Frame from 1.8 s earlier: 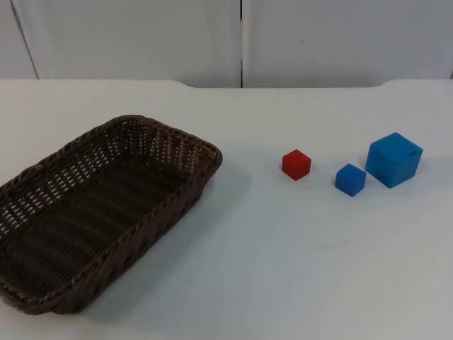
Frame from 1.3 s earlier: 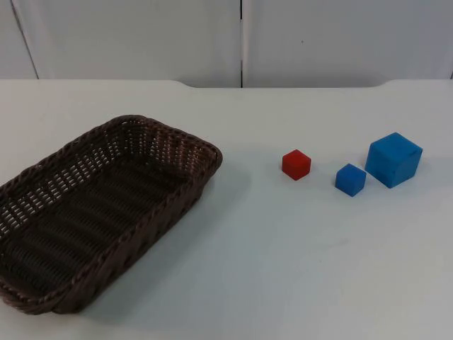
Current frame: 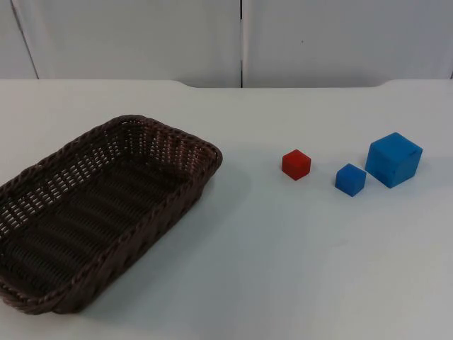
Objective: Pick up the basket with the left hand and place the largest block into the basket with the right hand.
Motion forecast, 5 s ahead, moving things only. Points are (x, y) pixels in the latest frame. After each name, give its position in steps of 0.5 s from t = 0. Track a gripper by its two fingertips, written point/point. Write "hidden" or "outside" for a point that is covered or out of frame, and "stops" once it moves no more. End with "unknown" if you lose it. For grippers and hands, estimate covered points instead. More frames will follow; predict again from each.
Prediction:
dark brown wicker basket: (101, 212) (101, 212) (101, 212) (101, 212) (101, 212) (101, 212) (101, 212) (101, 212) (105, 204) (105, 179) (111, 127)
left gripper: outside outside (58, 69)/(0, 71) (84, 102)/(18, 101) (92, 135)/(28, 130) (93, 166)/(34, 157) (91, 196)/(34, 187) (85, 200)/(38, 191) (69, 193)/(56, 188) (67, 165)/(53, 160) (68, 118)/(53, 114)

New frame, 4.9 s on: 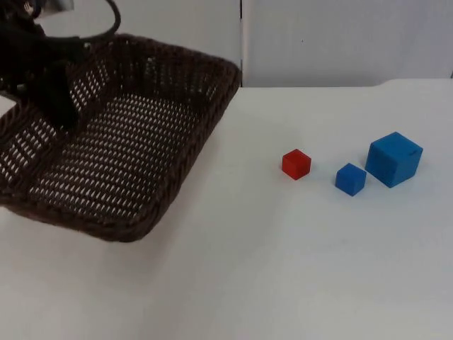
dark brown wicker basket: (112, 136) (109, 92) (125, 123) (138, 201) (139, 231) (140, 235) stops
left gripper: (70, 126)/(55, 122) (61, 86)/(45, 84) (74, 118)/(56, 119) (81, 195)/(63, 196) (81, 224)/(63, 225) (83, 227)/(64, 228) stops

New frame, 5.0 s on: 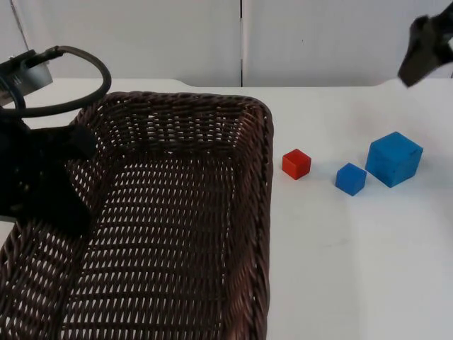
large blue cube: (394, 160) (394, 160) (394, 160) (394, 160) (401, 158) (420, 99) (447, 17) (452, 0) (372, 24) (283, 51) (234, 38)
right gripper: (403, 82)/(452, 59) (389, 116)/(446, 93) (380, 148)/(430, 127) (376, 167)/(421, 147) (382, 169)/(414, 150) (400, 112)/(431, 93) (438, 28)/(449, 16) (444, 16)/(452, 0) (349, 45)/(386, 14) (260, 79)/(297, 41) (210, 64)/(249, 27)

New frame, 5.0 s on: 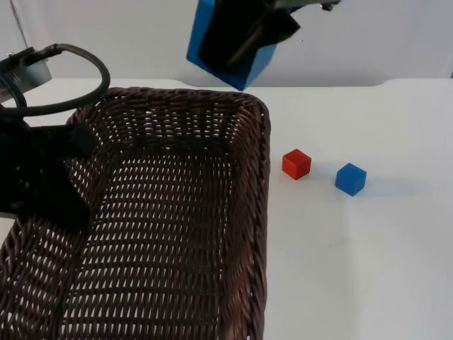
dark brown wicker basket: (139, 234) (139, 234) (138, 234) (137, 235) (137, 235) (141, 227) (153, 214) (170, 222) (176, 218) stops
large blue cube: (234, 38) (211, 89) (196, 149) (193, 172) (193, 172) (195, 165) (199, 158) (205, 179) (211, 178) stops
left gripper: (84, 226)/(66, 227) (84, 226)/(66, 227) (84, 226)/(66, 228) (84, 227)/(66, 228) (84, 227)/(66, 228) (89, 219)/(71, 221) (104, 209)/(88, 212) (125, 222)/(111, 225) (137, 221)/(119, 225) (148, 209)/(106, 219) (159, 149)/(83, 165)
right gripper: (210, 64)/(249, 27) (189, 112)/(224, 78) (175, 173)/(212, 137) (163, 179)/(220, 131) (168, 90)/(234, 51) (180, 18)/(250, 0) (184, 4)/(254, 0) (185, 4)/(255, 0) (188, 13)/(257, 0) (192, 11)/(261, 0) (205, 0)/(273, 0)

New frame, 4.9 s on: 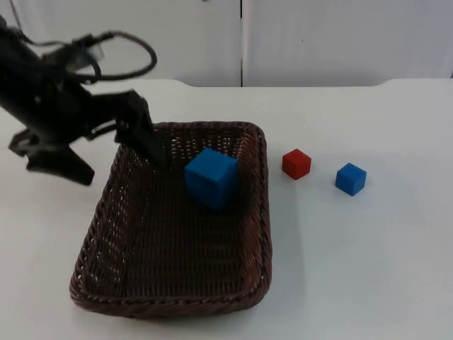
left gripper: (164, 164)/(90, 180) (138, 86)/(57, 105) (100, 36)/(18, 58) outside outside outside outside outside outside outside outside
right gripper: (205, 0)/(273, 0) outside (351, 14)/(421, 0) (402, 40)/(440, 0) outside outside outside outside outside outside outside

